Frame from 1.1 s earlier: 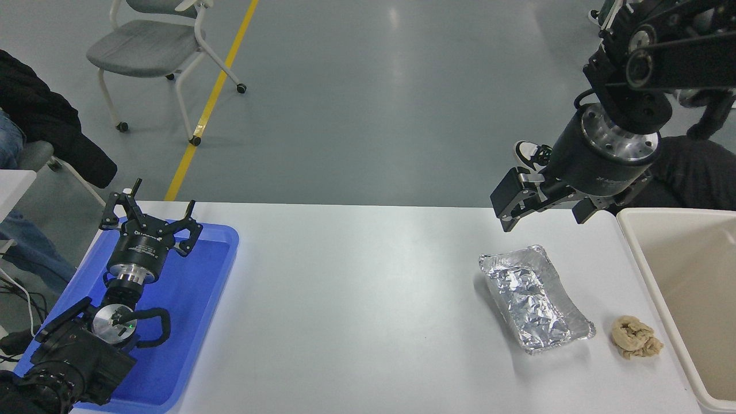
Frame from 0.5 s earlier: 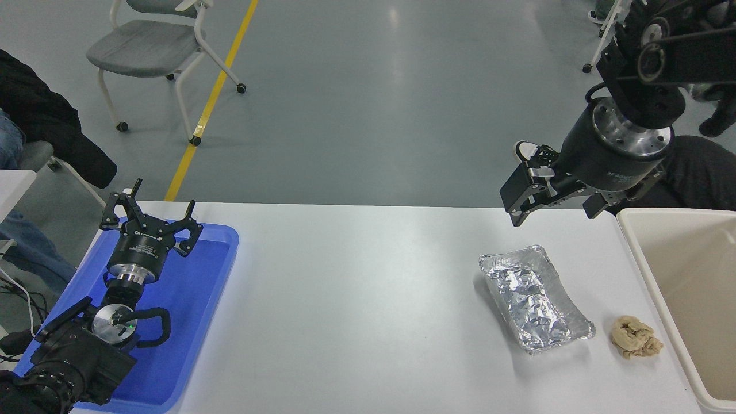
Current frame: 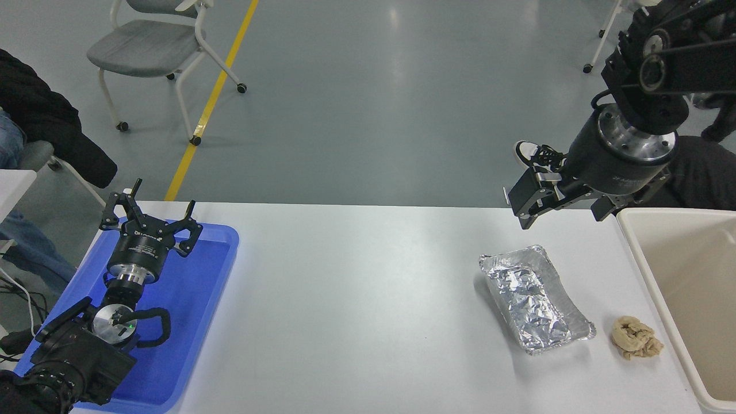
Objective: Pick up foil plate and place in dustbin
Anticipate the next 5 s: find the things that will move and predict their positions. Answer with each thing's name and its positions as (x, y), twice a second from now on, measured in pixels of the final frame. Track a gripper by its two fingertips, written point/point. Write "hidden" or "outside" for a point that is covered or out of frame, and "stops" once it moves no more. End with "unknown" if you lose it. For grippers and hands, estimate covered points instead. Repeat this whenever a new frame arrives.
silver foil plate: (534, 299) (534, 299) (534, 299) (534, 299) (533, 299) (532, 300) (533, 294) (552, 270) (605, 213) (641, 190) (706, 190)
robot's right gripper: (533, 223)/(601, 215) (565, 236)/(625, 226) (556, 264)/(606, 255) (551, 284)/(597, 280) (544, 291)/(580, 290) (554, 293)/(562, 293) (553, 295)/(553, 295) (585, 261)/(585, 261) (643, 191)/(643, 191) (673, 167)/(673, 167) outside

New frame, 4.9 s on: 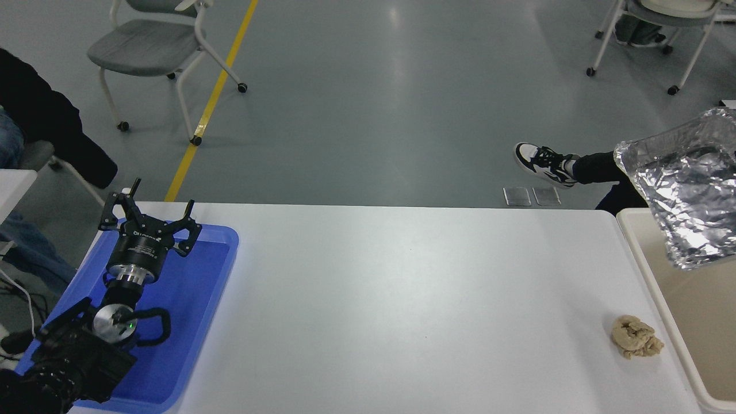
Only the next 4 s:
silver foil plate: (706, 190) hidden (735, 254) (734, 286) (722, 321) hidden hidden hidden hidden
robot's right gripper: outside outside outside outside outside (680, 240)/outside (595, 234)/(648, 231) (548, 247)/(604, 241) (501, 239)/(562, 234)

